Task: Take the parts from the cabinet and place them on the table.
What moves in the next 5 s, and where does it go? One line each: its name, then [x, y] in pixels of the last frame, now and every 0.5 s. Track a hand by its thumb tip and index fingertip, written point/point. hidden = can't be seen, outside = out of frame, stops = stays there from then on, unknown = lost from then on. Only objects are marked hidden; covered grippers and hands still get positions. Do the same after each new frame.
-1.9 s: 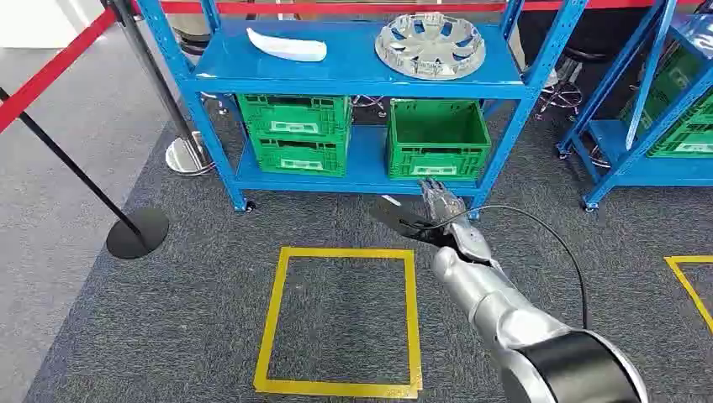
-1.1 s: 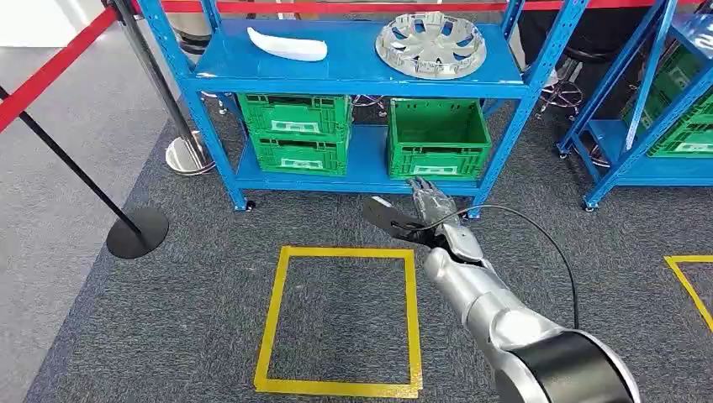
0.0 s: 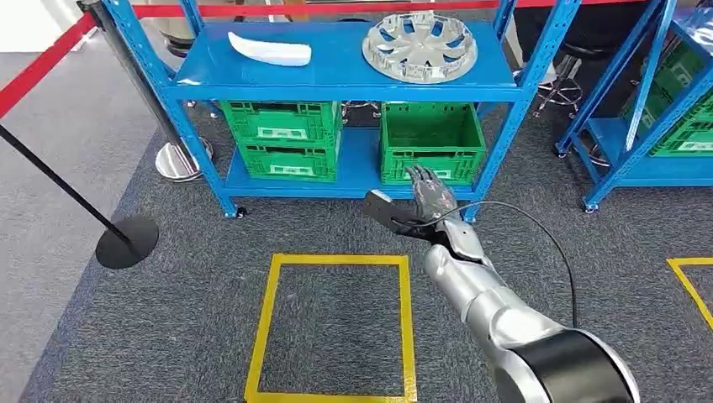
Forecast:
silver wheel hubcap: [420, 47] [414, 54] [418, 63] [416, 72] [418, 87] [431, 98] [424, 103] [430, 109] [436, 116] [446, 127] [435, 132]
right robot hand: [414, 190]/[408, 168] [412, 192]/[405, 170] [405, 193]/[396, 168] [402, 193]/[391, 168] [399, 192]/[385, 167] [399, 190]/[385, 165] [417, 188]/[406, 163] [423, 184]/[412, 159] [429, 181]/[418, 155] [430, 185]/[420, 161] [430, 186]/[420, 161]

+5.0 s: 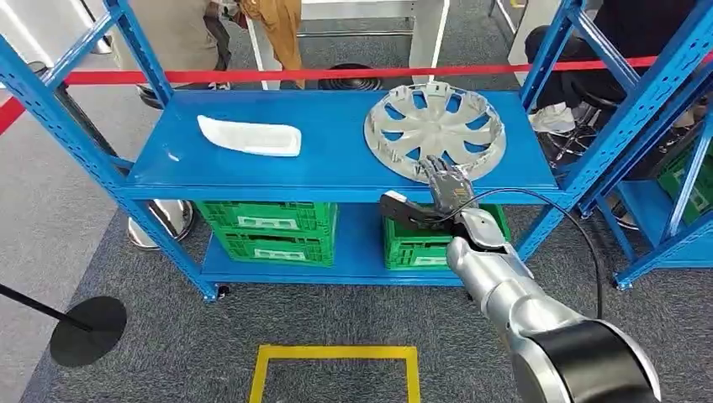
silver wheel hubcap: [435, 132] [451, 145] [447, 153] [453, 157] [452, 157] [451, 157] [451, 157] [452, 157] [453, 158] [454, 158] [448, 160]

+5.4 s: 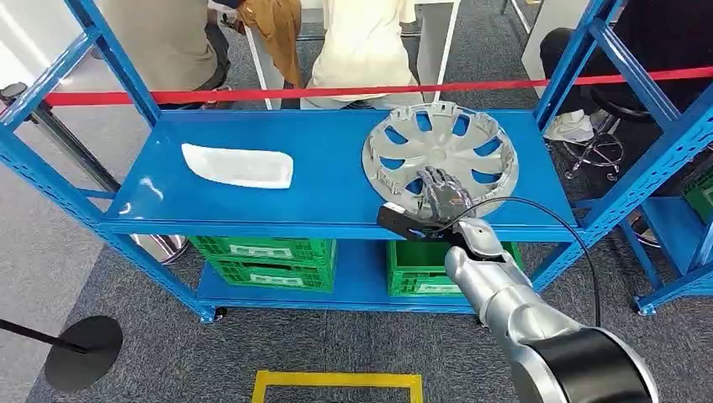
silver wheel hubcap: [440, 163] [443, 163] [444, 164] [444, 164] [444, 164] [444, 165] [441, 168] [446, 172] [441, 174] [398, 143] [403, 120]
right robot hand: [428, 197]/[418, 171] [428, 205]/[420, 181] [428, 211]/[420, 188] [427, 209]/[417, 185] [428, 210]/[420, 185] [432, 215]/[428, 191] [433, 218]/[430, 195] [434, 220]/[430, 197] [424, 219]/[420, 197] [375, 201]/[382, 171] [368, 194]/[399, 170]

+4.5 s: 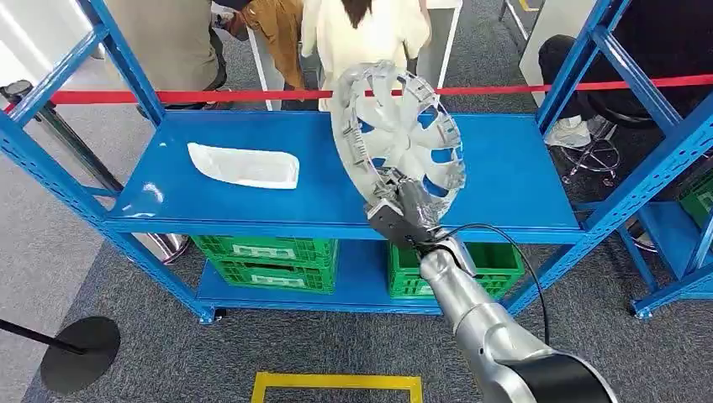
silver wheel hubcap: [398, 143] [403, 120] [422, 118] [442, 111] [453, 106] [457, 105] [459, 105] [457, 100] [451, 100] [453, 101] [452, 106]
right robot hand: [375, 201]/[382, 171] [368, 194]/[399, 170] [409, 243]/[415, 184] [426, 273]/[422, 192] [424, 274]/[423, 189] [422, 268]/[423, 184] [424, 267]/[424, 184] [422, 263]/[422, 179] [418, 264]/[416, 179] [418, 264]/[417, 181] [416, 271]/[414, 188]

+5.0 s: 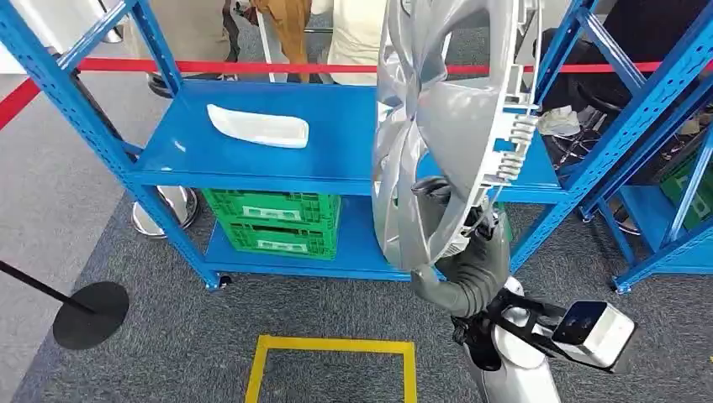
silver wheel hubcap: [452, 106] [469, 106] [476, 107] [488, 109] [513, 122] [522, 114] [515, 108] [509, 105] [505, 109] stops
right robot hand: [416, 271]/[414, 188] [427, 267]/[428, 185] [432, 269]/[434, 187] [439, 267]/[444, 185] [457, 282]/[466, 201] [465, 264]/[479, 185] [466, 249]/[478, 172] [466, 240]/[477, 164] [462, 246]/[474, 169] [461, 243]/[474, 169] [452, 241]/[465, 169]

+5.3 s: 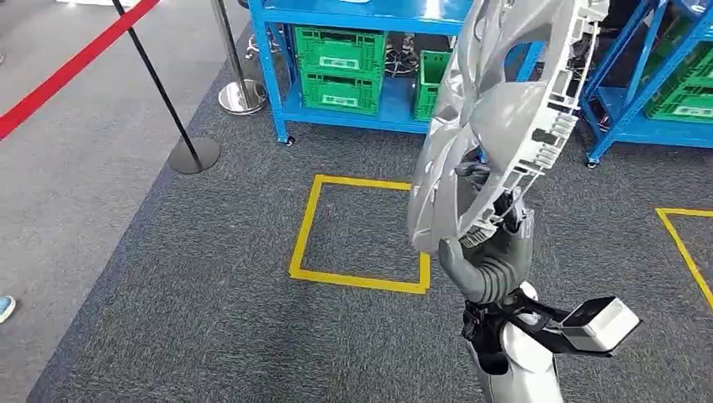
silver wheel hubcap: [504, 109] [508, 108] [519, 117] [543, 129] [551, 130] [559, 131] [568, 133] [577, 136] [585, 138] stops
right robot hand: [446, 240]/[458, 169] [445, 236]/[460, 167] [450, 245]/[466, 175] [463, 254]/[484, 184] [469, 257]/[491, 188] [476, 260]/[499, 192] [483, 262]/[508, 194] [491, 263]/[517, 196] [497, 265]/[525, 198] stops

